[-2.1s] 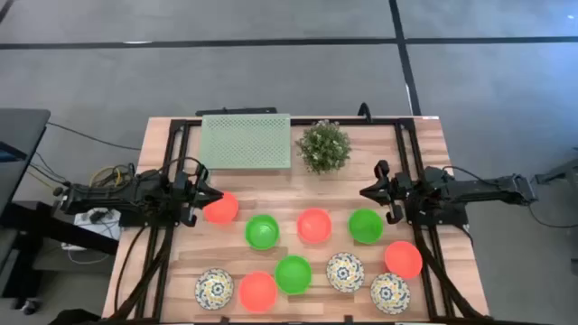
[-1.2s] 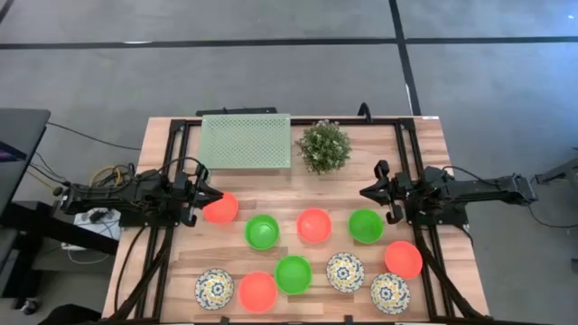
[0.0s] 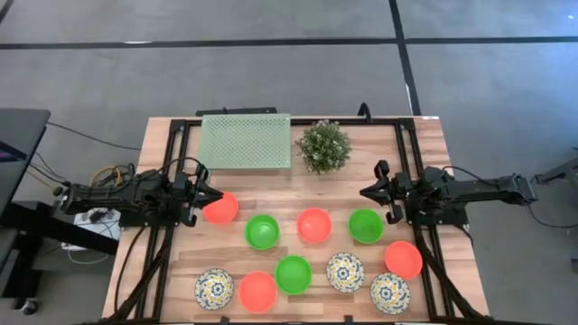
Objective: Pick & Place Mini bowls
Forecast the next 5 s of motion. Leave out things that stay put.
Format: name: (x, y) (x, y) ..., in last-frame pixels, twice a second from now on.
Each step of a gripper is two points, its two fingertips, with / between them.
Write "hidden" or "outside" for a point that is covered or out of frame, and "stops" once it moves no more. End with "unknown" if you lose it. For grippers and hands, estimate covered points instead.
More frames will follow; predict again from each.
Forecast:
red mini bowl: (220, 208) (220, 208) (220, 208) (220, 208) (220, 208) (220, 208) (220, 208) (220, 208) (220, 208) (226, 210) (221, 177)
robot's left gripper: (223, 195)/(223, 197) (223, 195)/(223, 197) (223, 195)/(223, 197) (223, 195)/(223, 197) (222, 193)/(222, 195) (229, 186)/(228, 191) (225, 213)/(224, 218) (219, 218)/(220, 223) (218, 220)/(218, 225) (224, 224)/(224, 224) (223, 191)/(223, 191)
robot's right gripper: (359, 193)/(359, 192) (359, 193)/(359, 192) (359, 193)/(359, 192) (359, 192)/(359, 191) (359, 192)/(359, 191) (366, 185)/(365, 183) (354, 191)/(353, 184) (313, 199)/(312, 192) stops

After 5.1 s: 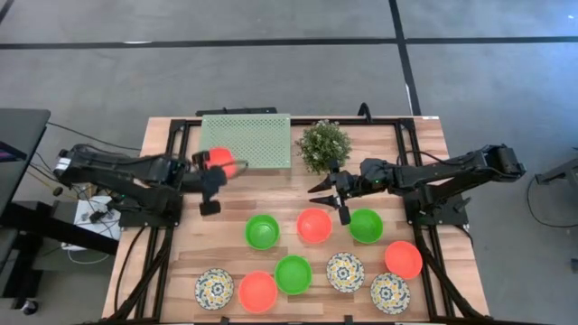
red mini bowl: (219, 164) (215, 150) (211, 139) stops
robot's left gripper: (223, 180)/(223, 180) (213, 157)/(213, 157) (218, 154)/(218, 154) (218, 148)/(219, 152) (223, 146)/(225, 153) (232, 182)/(232, 189) (237, 214)/(236, 221) stops
robot's right gripper: (309, 200)/(308, 193) (309, 200)/(308, 193) (309, 200)/(307, 192) (309, 200)/(307, 192) (305, 203)/(304, 195) (285, 217)/(284, 210) (284, 249)/(281, 242) (316, 288)/(316, 281) (334, 292)/(337, 286) (333, 290)/(335, 283) (333, 283)/(333, 280)

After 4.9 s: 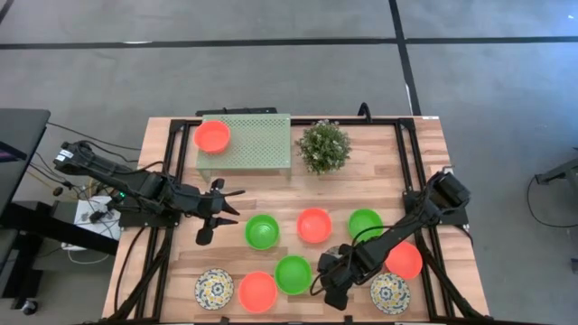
blue and yellow patterned bowl: (340, 265) (330, 267) (299, 233) (269, 179) (253, 147) (246, 134) stops
robot's left gripper: (239, 215)/(237, 222) (239, 216)/(238, 223) (238, 221)/(236, 229) (233, 209)/(231, 217) stops
robot's right gripper: (333, 285)/(334, 280) (324, 284)/(324, 283) (302, 255)/(302, 254) (272, 195)/(272, 195) (259, 158)/(259, 158) (256, 150)/(256, 149) (255, 150)/(255, 150) (256, 150)/(255, 147) (257, 155)/(253, 146) (254, 157)/(250, 147) (273, 171)/(271, 159)

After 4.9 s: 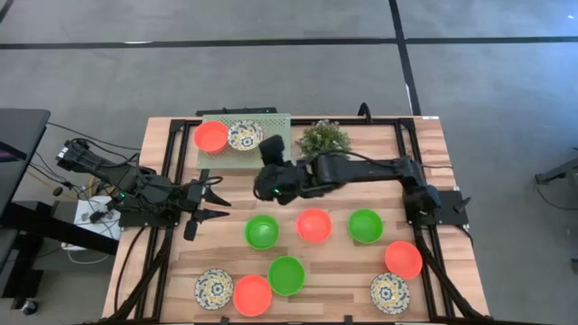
green mini bowl: (262, 232) (262, 232) (262, 232) (262, 232) (262, 232) (263, 232) (266, 228) (267, 204) (270, 170) (277, 143) (280, 132)
robot's right gripper: (267, 167)/(263, 156) (301, 195)/(301, 182) (307, 222)/(305, 214) (287, 232)/(285, 226) (274, 248)/(270, 239) (275, 250)/(269, 239) (275, 244)/(272, 238) (272, 232)/(272, 232) (277, 175)/(277, 175) (281, 154)/(281, 153) (279, 150)/(279, 150)

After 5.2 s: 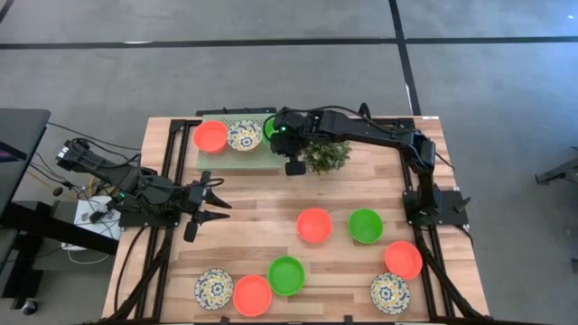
red mini bowl: (252, 295) (252, 295) (252, 295) (252, 295) (252, 295) (252, 295) (252, 295) (252, 295) (251, 296) (251, 296) (247, 263)
robot's left gripper: (231, 208)/(230, 216) (231, 208)/(230, 216) (231, 208)/(230, 216) (231, 208)/(230, 216) (231, 208)/(230, 216) (235, 217)/(233, 224) (248, 254)/(246, 260) (251, 274)/(249, 280) (250, 277)/(248, 283) (251, 274)/(250, 281) (252, 274)/(252, 275)
robot's right gripper: (279, 150)/(279, 150) (280, 148)/(280, 148) (280, 148)/(280, 147) (278, 149)/(278, 149) (278, 150)/(278, 148) (277, 152)/(277, 146) (277, 161)/(276, 152) (272, 166)/(271, 157) (272, 175)/(271, 166) stops

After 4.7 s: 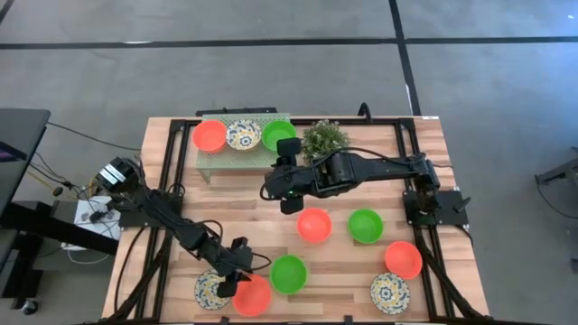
red mini bowl: (251, 295) (244, 241) (237, 188) (221, 156) (207, 129) (213, 132) stops
robot's left gripper: (251, 274)/(249, 280) (254, 259)/(254, 260) (229, 173)/(229, 173) (209, 134)/(209, 134) (190, 125)/(190, 125) (198, 128)/(198, 128) (197, 125)/(200, 126) (202, 130)/(206, 132) (226, 170)/(225, 175) (254, 209)/(253, 214) (252, 218)/(251, 223)
robot's right gripper: (272, 175)/(272, 166) (283, 184)/(282, 177) (303, 175)/(302, 174) (309, 163)/(309, 162) (309, 164)/(309, 164) (309, 166)/(309, 166) (309, 165)/(309, 165) (300, 180)/(300, 180) (305, 212)/(305, 212) (302, 222)/(302, 222) (286, 229)/(286, 228)

